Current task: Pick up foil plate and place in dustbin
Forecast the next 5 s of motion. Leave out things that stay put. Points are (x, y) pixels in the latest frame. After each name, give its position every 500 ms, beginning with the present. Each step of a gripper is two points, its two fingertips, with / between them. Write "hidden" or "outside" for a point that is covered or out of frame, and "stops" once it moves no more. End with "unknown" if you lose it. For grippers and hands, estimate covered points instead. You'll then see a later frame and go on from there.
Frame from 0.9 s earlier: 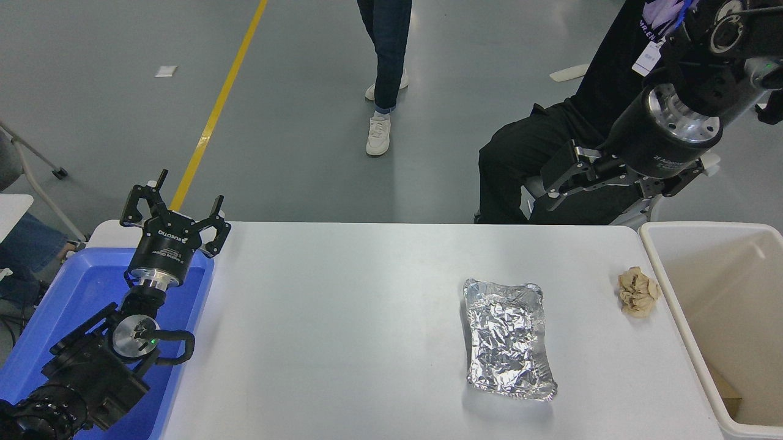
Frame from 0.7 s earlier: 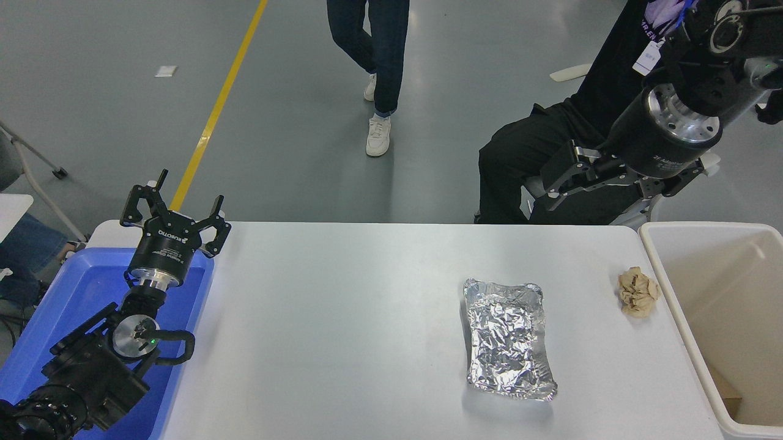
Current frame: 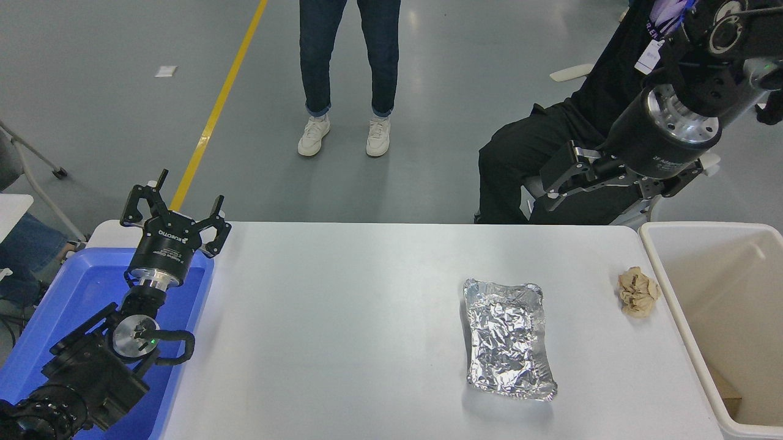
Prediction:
aluminium foil plate: (508, 340) (508, 340) (508, 340) (508, 340) (508, 340) (508, 339) (511, 336) (514, 329) (523, 308) (529, 275) (542, 214)
robot's right gripper: (553, 202)/(620, 205) (563, 209)/(629, 217) (555, 250)/(611, 272) (540, 296)/(590, 303) (527, 327)/(575, 332) (532, 342)/(572, 348) (540, 355)/(540, 355) (541, 354)/(541, 354) (554, 334)/(554, 334) (564, 305)/(564, 305) (575, 240)/(575, 240)

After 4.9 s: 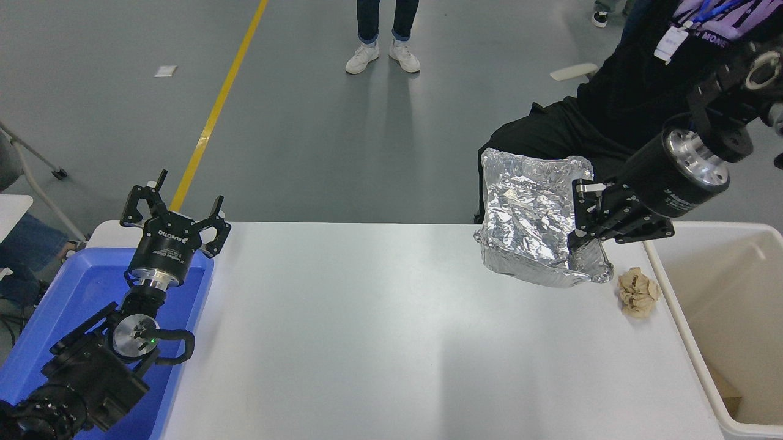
aluminium foil plate: (540, 219) (561, 174) (665, 170) (763, 225) (782, 275) (782, 298) (751, 329) (708, 367) hidden hidden hidden
robot's right gripper: (574, 246)/(574, 246) (598, 196)/(598, 196) (687, 205)/(687, 205) outside outside outside outside outside outside outside (678, 219)/(745, 247)

